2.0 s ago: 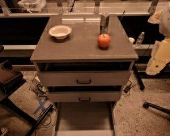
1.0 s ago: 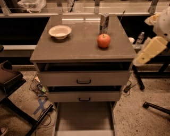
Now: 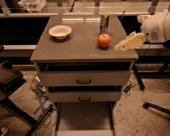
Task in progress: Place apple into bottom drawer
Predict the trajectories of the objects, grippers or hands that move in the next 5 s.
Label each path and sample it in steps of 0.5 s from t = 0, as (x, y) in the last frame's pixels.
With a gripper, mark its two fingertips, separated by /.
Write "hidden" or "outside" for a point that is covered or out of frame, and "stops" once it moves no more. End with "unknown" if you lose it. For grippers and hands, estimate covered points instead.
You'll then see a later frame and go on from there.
red apple: (104, 41) (104, 41) (104, 41) (104, 41) (104, 41) (103, 41) (100, 41) (99, 41) (100, 37) (106, 40) (118, 59)
robot gripper: (116, 48)/(138, 18) (113, 48)/(134, 20) (101, 45)/(121, 22) (97, 44)/(116, 24) (94, 46)/(112, 29) (93, 46)/(106, 35) (94, 46)/(100, 38) (93, 45)/(99, 38) (94, 42)/(100, 33) (99, 46)/(106, 36) (110, 66)/(118, 54)

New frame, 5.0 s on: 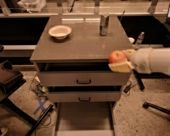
red apple: (118, 59) (118, 66) (118, 74) (108, 87) (101, 103) (99, 108) (96, 111) (87, 110) (82, 113) (81, 114) (79, 117)
robot gripper: (110, 66)/(118, 54) (111, 73)/(118, 62) (111, 81)/(118, 70) (101, 93)/(107, 83) (95, 109)/(100, 98) (94, 114)/(99, 103) (91, 117)/(96, 106) (83, 116)/(88, 105) (78, 118)/(83, 108) (77, 119)/(82, 109) (76, 122)/(80, 112)

